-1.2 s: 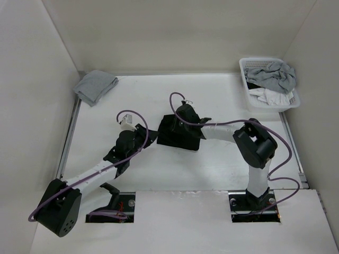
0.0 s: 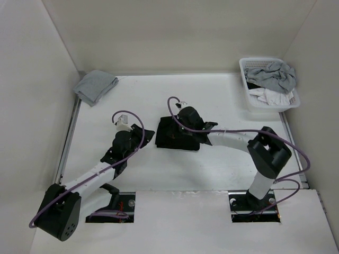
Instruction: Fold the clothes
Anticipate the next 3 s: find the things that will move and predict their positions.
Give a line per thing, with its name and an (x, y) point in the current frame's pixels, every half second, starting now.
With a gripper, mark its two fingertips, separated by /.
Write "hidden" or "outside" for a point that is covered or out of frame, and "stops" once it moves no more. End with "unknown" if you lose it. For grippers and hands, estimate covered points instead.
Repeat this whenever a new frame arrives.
robot's left gripper: (151, 133)/(154, 131) (151, 132)/(154, 130) (163, 133)/(165, 132) (160, 141)/(162, 140) (155, 135)/(158, 133) (135, 132)/(141, 128) (129, 134)/(136, 130)
robot's right gripper: (166, 134)/(166, 134) (161, 144)/(161, 144) (164, 124)/(164, 124) (162, 120)/(162, 120) (164, 108)/(164, 108) (207, 110)/(210, 111) (221, 121)/(225, 124)

